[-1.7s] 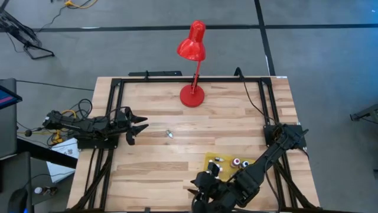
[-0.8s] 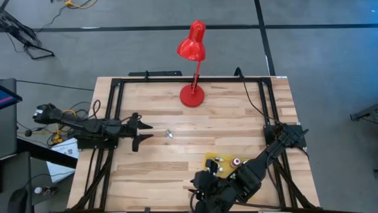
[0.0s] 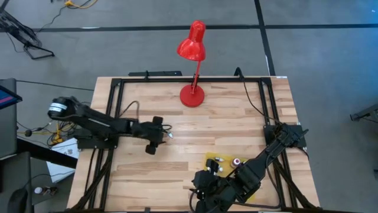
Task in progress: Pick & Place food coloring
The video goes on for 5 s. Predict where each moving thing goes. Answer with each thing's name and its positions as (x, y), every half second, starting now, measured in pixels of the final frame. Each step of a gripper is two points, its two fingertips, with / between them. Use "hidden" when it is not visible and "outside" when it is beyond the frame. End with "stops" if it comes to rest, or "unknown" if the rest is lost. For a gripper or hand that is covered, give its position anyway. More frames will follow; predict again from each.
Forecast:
small white-capped food coloring bottle: (169, 134) (170, 134) (170, 140) (171, 155) (171, 170) (171, 174) (170, 175) hidden hidden hidden (182, 192)
robot's left gripper: (169, 133)/(167, 141) (174, 131)/(171, 138) (169, 133)/(169, 137) (173, 144)/(172, 146) (173, 170)/(171, 173) (174, 173)/(172, 177) (174, 173)/(172, 177) (173, 174)/(171, 177) (176, 169)/(173, 175) (184, 149)/(181, 161) (184, 142)/(182, 154)
robot's right gripper: (191, 189)/(193, 182) (195, 190)/(196, 183) (196, 188)/(198, 181) (197, 183)/(199, 176) (184, 176)/(184, 167) (174, 182)/(171, 169) (173, 178)/(171, 170) (173, 177)/(173, 175) (174, 177)/(174, 177) (179, 175)/(179, 175) (196, 166)/(196, 166)

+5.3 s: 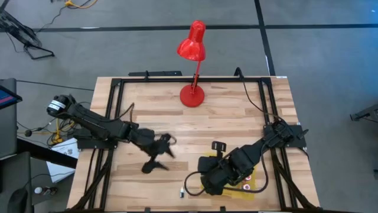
robot's left gripper: (177, 157)/(171, 168) (173, 165)/(173, 176) (176, 166)/(179, 175) (175, 175)/(179, 183) (183, 189)/(188, 196) (184, 192)/(190, 199) (176, 193)/(181, 199) (178, 194)/(180, 197) (182, 194)/(182, 194) (178, 190)/(178, 190) (168, 178)/(168, 178)
robot's right gripper: (207, 166)/(207, 166) (207, 165)/(207, 165) (206, 159)/(205, 153) (210, 156)/(210, 149) (214, 161)/(213, 153) (217, 167)/(215, 159) (219, 171)/(217, 163) (219, 170)/(217, 162) (222, 174)/(220, 167) (244, 191)/(243, 184) (257, 192)/(260, 185)

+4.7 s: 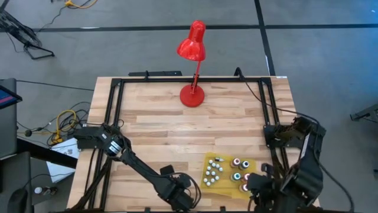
yellow plastic tray: (229, 176) (229, 176) (229, 176) (229, 176) (229, 176) (229, 176) (227, 175) (218, 167) (210, 159) stops
large red food coloring bottle: (246, 177) hidden hidden hidden (247, 182) (248, 183) (247, 182) (236, 175) (226, 167) stops
robot's left gripper: (175, 186)/(175, 187) (166, 178)/(166, 178) (153, 179)/(153, 179) (147, 180)/(147, 180) stops
robot's right gripper: (250, 196)/(251, 190) (258, 179)/(261, 171) (264, 176)/(272, 171) (272, 188)/(275, 180) (272, 189)/(274, 182) (265, 190)/(268, 184) (254, 194)/(256, 189) (238, 184)/(240, 179) (241, 182)/(243, 177) (269, 200)/(275, 191) (273, 199)/(278, 192)

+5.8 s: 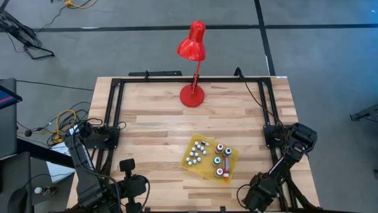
small white-capped food coloring bottle: hidden hidden hidden hidden hidden hidden hidden (250, 183) (232, 172) (214, 161) (197, 150)
robot's left gripper: (147, 180)/(147, 180) (147, 179)/(147, 180) (147, 179)/(148, 180) (147, 180)/(147, 180) (146, 180)/(146, 180) (147, 180)/(147, 180) (147, 180)/(147, 180) (162, 179)/(162, 179) (182, 185)/(182, 185) (156, 164)/(156, 164) (149, 159)/(149, 159)
robot's right gripper: (274, 200)/(279, 194) (267, 195)/(272, 190) (258, 192)/(265, 191) (259, 187)/(266, 186) (258, 190)/(264, 188) (261, 191)/(263, 191) (256, 196)/(258, 195) (221, 170)/(222, 169) (194, 162)/(195, 159) (198, 155)/(198, 153) (196, 153)/(196, 150)

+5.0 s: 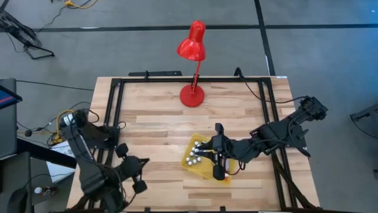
small white-capped food coloring bottle: (197, 150) (196, 148) (195, 146) (189, 144) (180, 141) (172, 139) (172, 137) (172, 137) (174, 145) (176, 162) (177, 169)
robot's left gripper: (149, 159)/(149, 159) (155, 153)/(155, 153) (171, 162)/(170, 162) (178, 144)/(176, 152) (177, 136)/(176, 146) (176, 136)/(174, 147) (176, 133)/(175, 143) (176, 136)/(176, 138) (178, 143)/(178, 145) (178, 166)/(177, 169) (178, 171)/(177, 174)
robot's right gripper: (196, 153)/(196, 150) (195, 151)/(196, 149) (194, 147)/(194, 145) (192, 145)/(192, 142) (177, 142)/(177, 139) (170, 139)/(171, 136) (170, 139)/(171, 136) (170, 139)/(171, 135) (183, 144)/(185, 134) (187, 170)/(184, 158) (181, 176)/(177, 167)

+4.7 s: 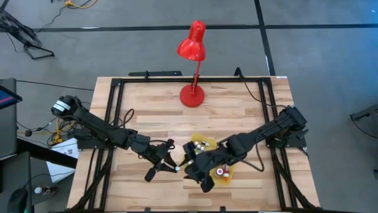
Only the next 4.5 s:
robot's left gripper: (179, 169)/(178, 171) (178, 171)/(177, 173) (179, 171)/(177, 173) (179, 171)/(177, 173) (181, 167)/(179, 171) (177, 153)/(173, 162) (165, 156)/(163, 165) (163, 162)/(160, 169) stops
robot's right gripper: (184, 176)/(179, 166) (178, 177)/(173, 168) (178, 175)/(175, 170) (177, 174)/(175, 169) (177, 173)/(176, 171) (190, 164)/(189, 162) (199, 163)/(198, 160) (202, 164)/(202, 162) (201, 167)/(201, 165) (200, 169)/(200, 166)

